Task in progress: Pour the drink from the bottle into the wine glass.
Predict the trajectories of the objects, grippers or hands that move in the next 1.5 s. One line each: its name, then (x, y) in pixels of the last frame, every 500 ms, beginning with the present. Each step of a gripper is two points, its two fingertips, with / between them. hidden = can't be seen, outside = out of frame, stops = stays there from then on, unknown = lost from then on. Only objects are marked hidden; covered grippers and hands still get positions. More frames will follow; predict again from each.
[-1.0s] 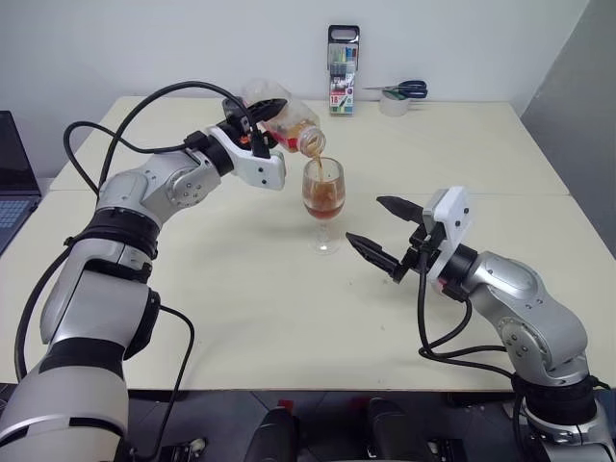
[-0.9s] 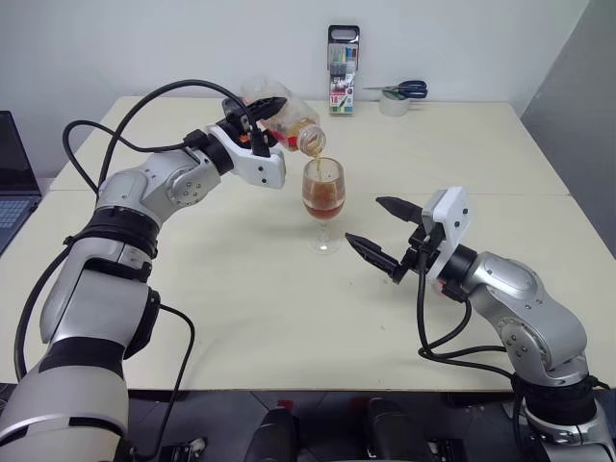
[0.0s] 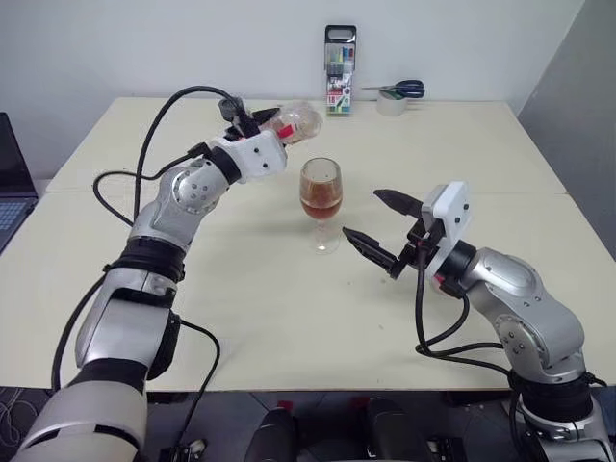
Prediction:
clear plastic drink bottle: (282, 124) (250, 146) (226, 177) (206, 202)
left gripper: (280, 109)/(282, 142) (239, 135)/(264, 155) (209, 170)/(244, 181) (185, 198)/(228, 202)
right gripper: (373, 192)/(342, 228) (360, 197)/(331, 237) (345, 202)/(319, 246) (333, 207)/(311, 254)

